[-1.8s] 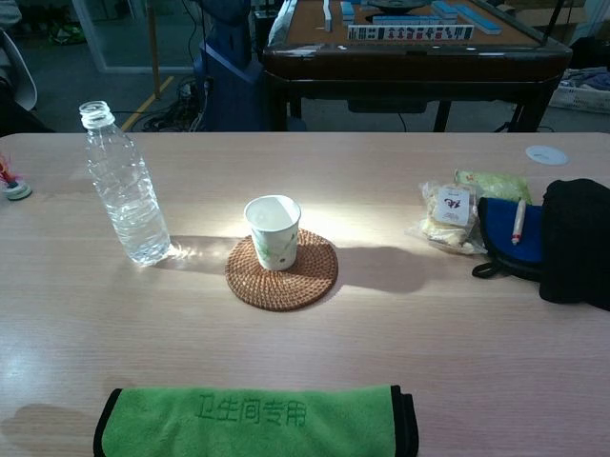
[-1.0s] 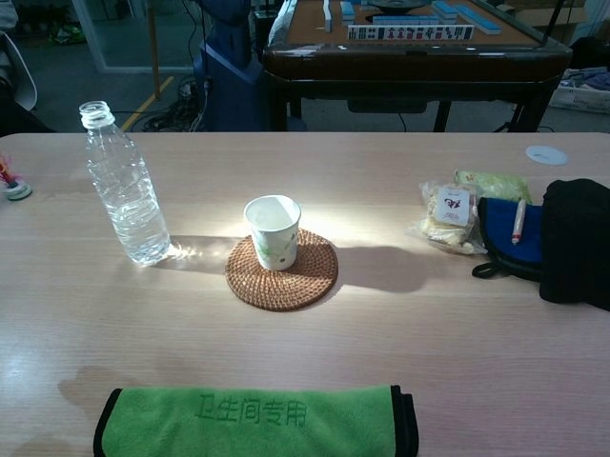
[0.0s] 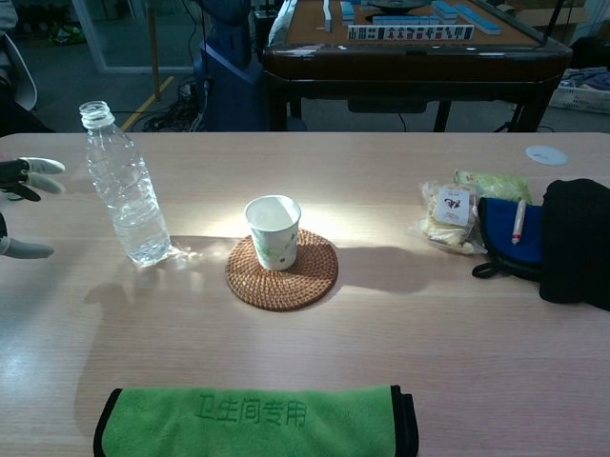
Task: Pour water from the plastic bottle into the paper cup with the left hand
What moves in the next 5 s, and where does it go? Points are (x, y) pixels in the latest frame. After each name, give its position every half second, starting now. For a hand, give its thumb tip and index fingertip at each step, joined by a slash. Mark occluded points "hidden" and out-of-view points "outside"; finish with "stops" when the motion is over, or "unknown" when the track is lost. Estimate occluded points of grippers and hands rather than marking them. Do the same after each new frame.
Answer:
clear plastic bottle: (126, 189) (126, 189) (126, 189) (126, 189) (138, 189) (142, 189) (147, 189) (153, 185) (163, 171) (172, 184) (172, 194)
left robot hand: (53, 251)/(65, 169) (103, 230)/(104, 157) (130, 219)/(124, 153) (150, 214)/(134, 156) (167, 220)/(146, 165) (173, 220)/(151, 171) (180, 213)/(159, 172) (188, 206)/(168, 170) (194, 206)/(182, 161) (187, 222)/(199, 170) (177, 228)/(199, 178)

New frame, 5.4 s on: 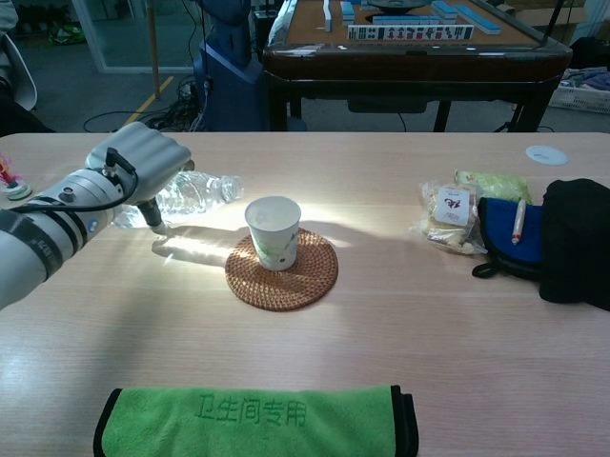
clear plastic bottle: (172, 198) (181, 192) (185, 189) (185, 183) (183, 180) (181, 178) (179, 175) (179, 173) (178, 172) (176, 174) (178, 182)
left robot hand: (165, 234)/(195, 184) (173, 228)/(201, 178) (173, 226)/(204, 174) (172, 219)/(206, 170) (170, 214)/(207, 169) (169, 210)/(208, 167) (168, 205)/(209, 165) (168, 203)/(210, 164) (167, 202)/(209, 164) (165, 205)/(207, 165) (166, 216)/(204, 170)

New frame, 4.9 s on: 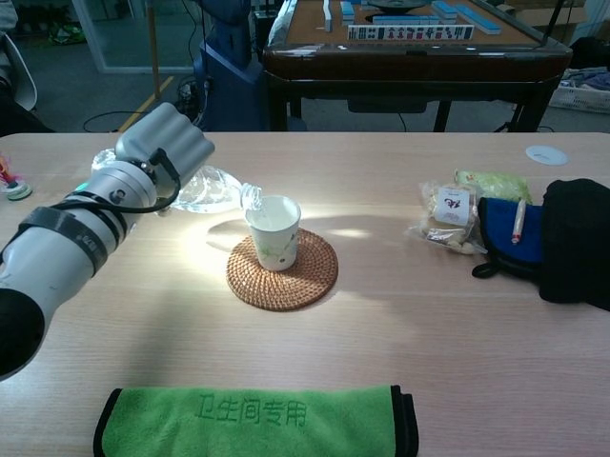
clear plastic bottle: (176, 179) (185, 194) (186, 199) (154, 175) (124, 161) (100, 173) (89, 188) (84, 198) stops
left robot hand: (164, 213)/(203, 169) (174, 227)/(206, 178) (186, 234)/(202, 179) (174, 207)/(171, 156) (159, 189)/(138, 145) (140, 196)/(112, 154) (129, 206)/(101, 169) (123, 215)/(92, 179) (122, 233)/(91, 181) (115, 237)/(86, 183) (85, 253)/(69, 194)

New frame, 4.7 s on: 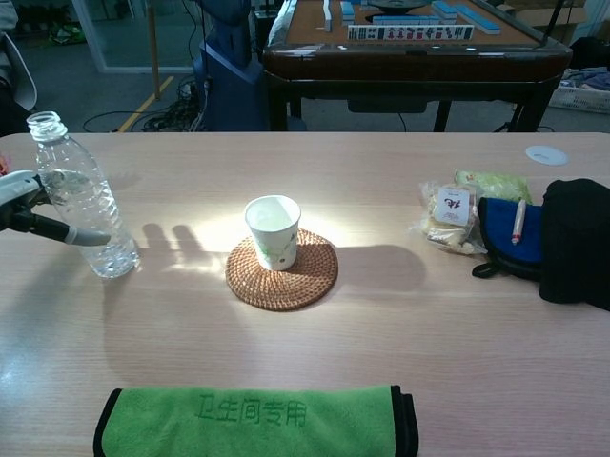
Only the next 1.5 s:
left robot hand: (111, 238)/(84, 184) (68, 263)/(58, 201) (27, 258)/(41, 192) outside

